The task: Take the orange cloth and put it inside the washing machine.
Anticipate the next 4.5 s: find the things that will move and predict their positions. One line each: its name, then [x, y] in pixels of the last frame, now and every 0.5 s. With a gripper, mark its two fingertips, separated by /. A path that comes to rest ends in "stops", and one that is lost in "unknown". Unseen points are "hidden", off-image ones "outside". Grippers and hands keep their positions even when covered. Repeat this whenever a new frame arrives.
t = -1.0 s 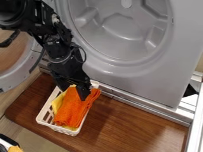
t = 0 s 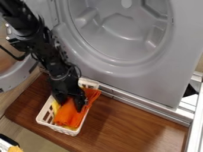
orange cloth: [75, 107] [76, 107] [78, 105] [81, 80] [97, 51] [118, 46] [123, 46] [124, 48] [122, 51] [122, 51]
black robot gripper: [61, 105]/[79, 112] [69, 106]/[78, 111] [73, 104]/[77, 106] [73, 80]/[77, 82] [87, 52]/[91, 54] [108, 47]/[112, 49] [113, 48]/[121, 51] [113, 49]/[125, 53] [108, 47]/[126, 52] [92, 44]/[112, 50]

